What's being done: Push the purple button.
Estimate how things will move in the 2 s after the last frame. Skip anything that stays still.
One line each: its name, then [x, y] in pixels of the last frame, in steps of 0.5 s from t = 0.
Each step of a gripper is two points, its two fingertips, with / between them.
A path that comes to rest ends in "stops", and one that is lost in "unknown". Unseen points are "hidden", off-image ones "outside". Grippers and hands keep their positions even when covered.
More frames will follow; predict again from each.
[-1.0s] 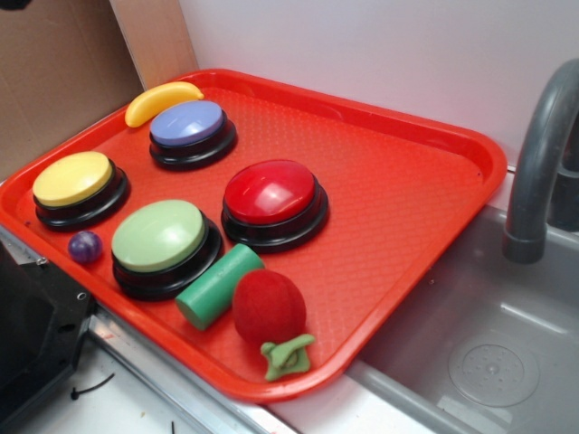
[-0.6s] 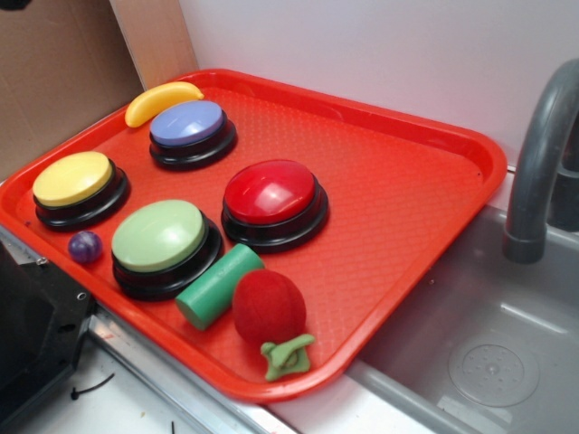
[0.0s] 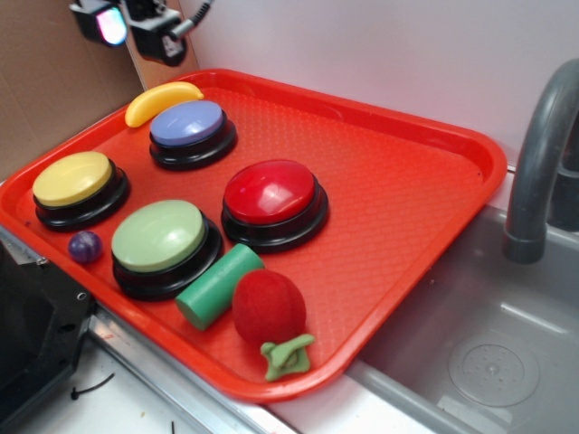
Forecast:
robot's right gripper: [128, 54]/[176, 68] [156, 116]/[193, 136] [158, 142]/[194, 162] [148, 97]/[185, 116] [166, 87]/[202, 107]

